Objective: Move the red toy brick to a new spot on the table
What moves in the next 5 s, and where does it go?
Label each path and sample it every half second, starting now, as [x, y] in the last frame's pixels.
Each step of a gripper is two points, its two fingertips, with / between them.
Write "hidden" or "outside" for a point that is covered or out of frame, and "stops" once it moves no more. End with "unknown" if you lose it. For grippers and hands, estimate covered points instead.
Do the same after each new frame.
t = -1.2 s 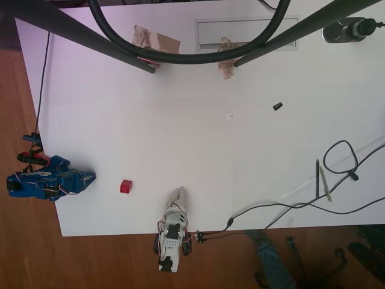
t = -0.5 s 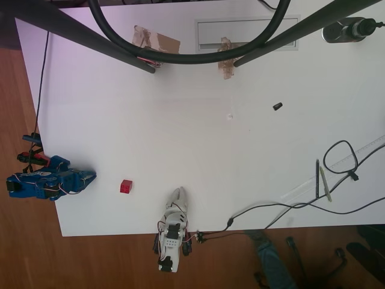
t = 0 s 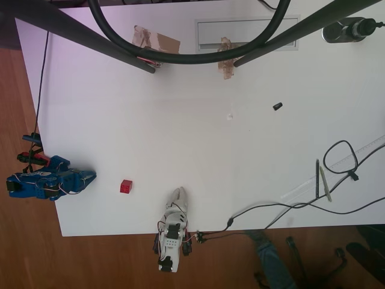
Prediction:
red toy brick: [126, 187] [126, 187] [126, 187] [126, 187] [126, 187] [132, 182] [145, 174] [152, 167] [159, 161] [157, 162] [156, 164]
gripper: [97, 174]/[97, 174] [97, 174]/[97, 174] [105, 180]/[105, 179] [122, 192]/[125, 181] [128, 194]/[132, 183] [132, 190]/[134, 184] [149, 178]/[151, 171] [155, 170]/[158, 165] [162, 165]/[166, 160] [155, 173]/[162, 166] [121, 187]/[123, 186]

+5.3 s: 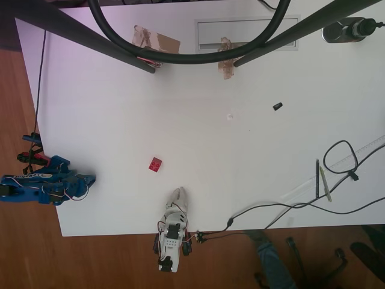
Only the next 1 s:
gripper: [98, 180]/[98, 180] [98, 173]/[98, 173] [98, 172]/[98, 172]

